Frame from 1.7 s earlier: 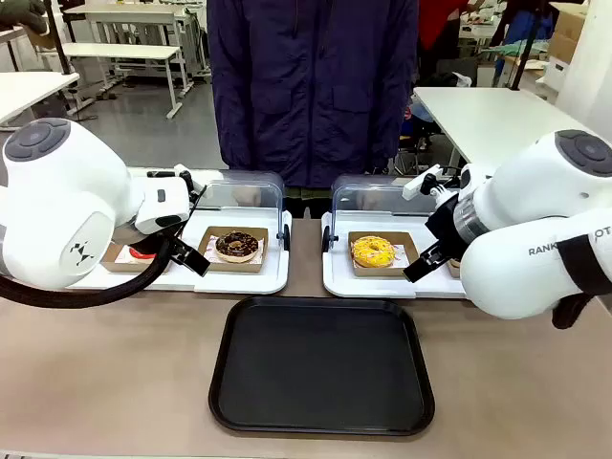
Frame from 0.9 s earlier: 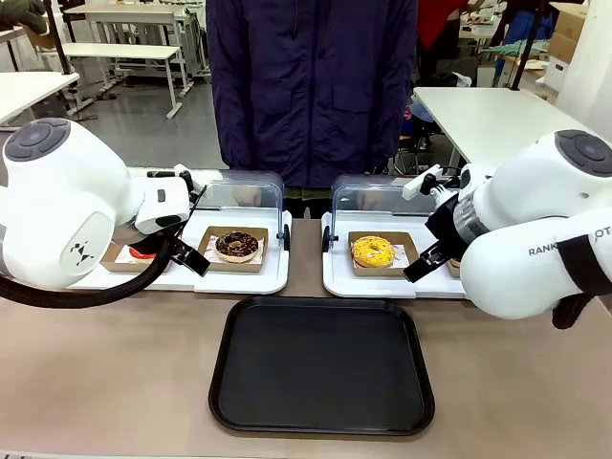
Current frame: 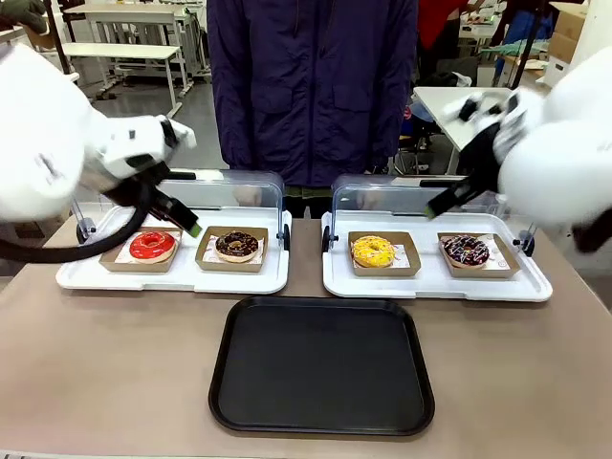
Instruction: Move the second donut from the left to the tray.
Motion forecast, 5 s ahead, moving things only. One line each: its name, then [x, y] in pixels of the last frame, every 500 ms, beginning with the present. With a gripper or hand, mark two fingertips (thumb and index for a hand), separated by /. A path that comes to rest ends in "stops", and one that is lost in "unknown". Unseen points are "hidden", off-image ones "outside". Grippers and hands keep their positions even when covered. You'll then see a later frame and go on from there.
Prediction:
robot's left gripper: [196, 232]/[165, 215] [104, 189]/[99, 172] [40, 183]/[50, 164] [17, 183]/[31, 164] stops
robot's right gripper: [462, 198]/[425, 214] [566, 156]/[543, 166] [610, 160]/[610, 173] [606, 169]/[609, 183] stops

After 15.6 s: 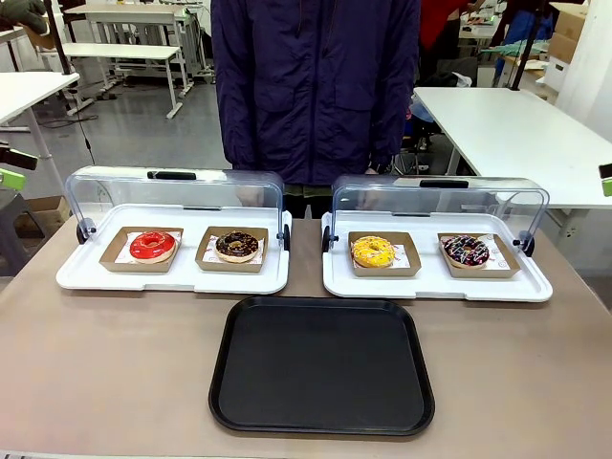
hand on the right: [360, 205]/[365, 211] [323, 101]/[317, 117] outside outside outside [361, 202]/[367, 211] [358, 205]/[364, 212] stops

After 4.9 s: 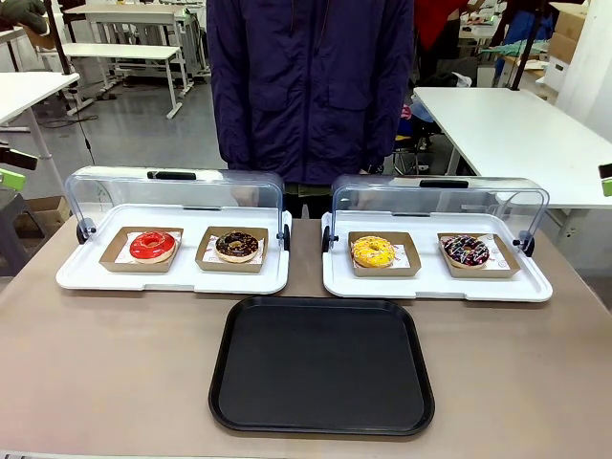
hand on the left: [256, 205]/[249, 210] [257, 205]/[249, 210] [257, 205]/[249, 210] [257, 205]/[250, 210] [253, 164]/[251, 180] [248, 141]/[249, 165] [244, 149]/[243, 173] [239, 155]/[238, 180] [236, 153]/[237, 180] [238, 151]/[237, 180] [244, 151]/[239, 180]
hand on the right: [354, 205]/[360, 211] [355, 205]/[360, 211] [355, 205]/[361, 211] [356, 205]/[361, 211] [356, 205]/[361, 211] [350, 202]/[355, 209] [339, 198]/[344, 206] [331, 194]/[336, 204] [338, 197]/[343, 206] [365, 205]/[371, 211] [375, 207]/[381, 212]
robot's left gripper: [20, 183]/[33, 163] [20, 183]/[33, 163] [20, 183]/[33, 163] [20, 183]/[33, 163] [20, 183]/[33, 163] [20, 183]/[33, 163] [20, 183]/[33, 163] [20, 183]/[33, 163] [21, 183]/[34, 162] [88, 177]/[99, 149] [159, 227]/[175, 193]

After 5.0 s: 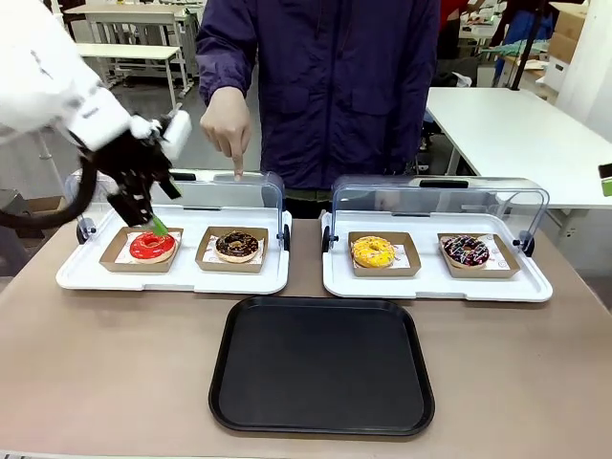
hand on the left: [244, 151]/[239, 180] [244, 151]/[239, 180] [243, 149]/[239, 179] [241, 145]/[239, 178] [241, 144]/[239, 179] [240, 144]/[239, 179] [240, 144]/[239, 179] [241, 144]/[239, 179] [242, 144]/[239, 179] [249, 161]/[245, 188] [260, 191]/[254, 203]
robot's left gripper: [159, 227]/[175, 193] [181, 263]/[193, 230] [182, 263]/[194, 230] [194, 265]/[206, 230] [198, 274]/[210, 241] [199, 277]/[209, 246] [200, 277]/[211, 247] [201, 276]/[208, 255] [204, 270]/[206, 264] [206, 265]/[206, 264] [206, 264]/[206, 263]

